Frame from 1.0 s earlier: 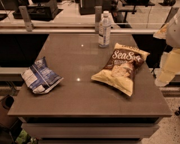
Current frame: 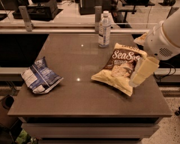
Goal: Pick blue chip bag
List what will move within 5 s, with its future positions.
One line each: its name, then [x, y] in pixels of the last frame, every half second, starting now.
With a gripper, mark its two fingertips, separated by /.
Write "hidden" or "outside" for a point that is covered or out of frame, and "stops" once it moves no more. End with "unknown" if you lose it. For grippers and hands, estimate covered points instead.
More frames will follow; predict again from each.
blue chip bag: [41, 76] [41, 76] [41, 76] [41, 76] [41, 76] [41, 76] [41, 76] [41, 76] [41, 76] [38, 75] [35, 74]
robot gripper with yellow fingers: [132, 85]/[134, 41] [112, 85]/[118, 42] [100, 84]/[107, 42] [86, 83]/[93, 43] [71, 81]/[79, 45] [57, 81]/[67, 46] [46, 86]/[57, 49] [38, 92]/[49, 54] [34, 96]/[43, 60] [32, 93]/[39, 63] [31, 87]/[36, 68]

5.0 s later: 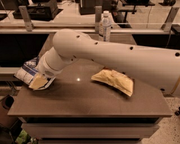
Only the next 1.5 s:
blue chip bag: [35, 74] [34, 73] [33, 71] [33, 69]
robot gripper with yellow fingers: [31, 87]/[36, 68] [31, 84]/[35, 70] [31, 80]/[35, 68] [32, 76]/[36, 64]

